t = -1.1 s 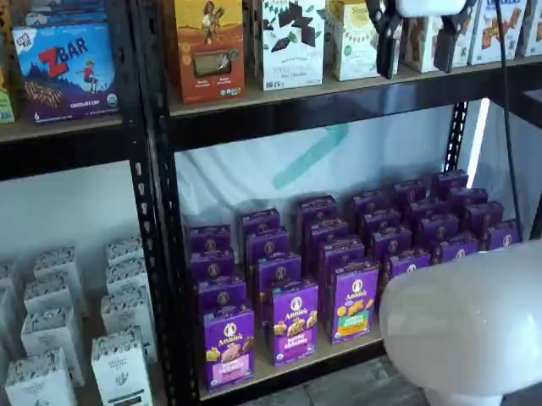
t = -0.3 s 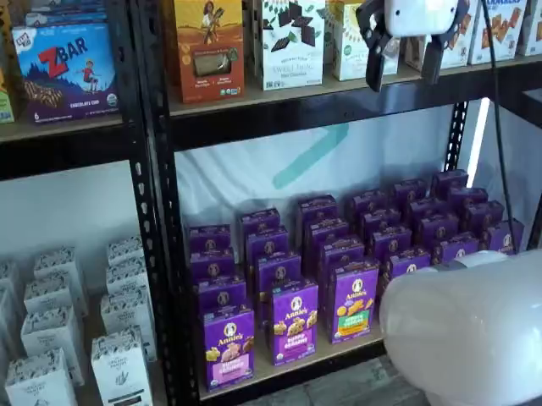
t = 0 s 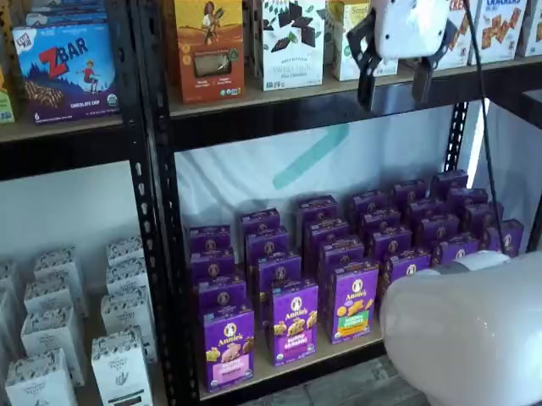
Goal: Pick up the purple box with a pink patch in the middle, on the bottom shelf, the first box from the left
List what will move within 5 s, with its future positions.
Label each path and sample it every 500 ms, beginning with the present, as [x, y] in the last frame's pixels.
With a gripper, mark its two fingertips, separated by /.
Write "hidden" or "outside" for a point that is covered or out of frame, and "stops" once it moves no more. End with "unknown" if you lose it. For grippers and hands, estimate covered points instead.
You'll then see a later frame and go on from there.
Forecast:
black two-finger gripper: [367, 110]/[422, 103] [351, 142]/[404, 134] [334, 179]/[384, 172] [321, 216]/[369, 209] [311, 247]/[357, 239] [303, 270]/[346, 263] [296, 285]/[338, 278] [289, 296]/[330, 289] [278, 301]/[318, 294] [268, 302]/[308, 294] [261, 302]/[299, 293]

